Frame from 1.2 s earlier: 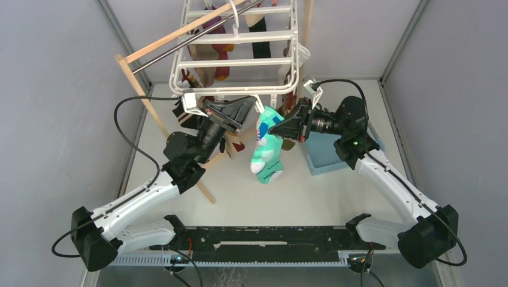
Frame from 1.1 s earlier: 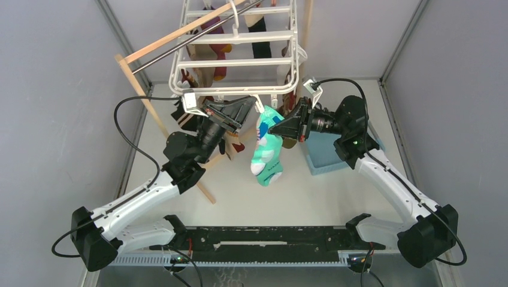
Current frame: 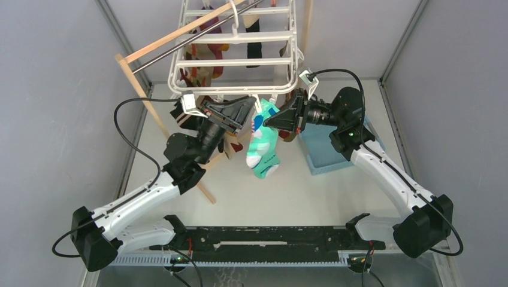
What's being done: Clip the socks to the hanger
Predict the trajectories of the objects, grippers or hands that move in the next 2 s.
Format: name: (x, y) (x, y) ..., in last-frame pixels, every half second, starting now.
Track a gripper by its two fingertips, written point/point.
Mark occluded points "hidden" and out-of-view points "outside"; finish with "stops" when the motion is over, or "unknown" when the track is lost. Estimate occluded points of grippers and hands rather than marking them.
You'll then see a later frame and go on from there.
teal patterned sock: (264, 140) (263, 139) (254, 129) (254, 134) (255, 139)
white hanger clip: (257, 104) (253, 100) (246, 101) (248, 101) (251, 101)
robot's left gripper: (252, 97)/(254, 98) (251, 99)/(257, 101) (243, 102)/(252, 103) (232, 111)/(243, 109) (230, 125)/(244, 123)
robot's right gripper: (263, 122)/(263, 122) (263, 122)/(263, 122) (263, 123)/(266, 115) (306, 119)/(307, 120) (316, 138)/(316, 138)

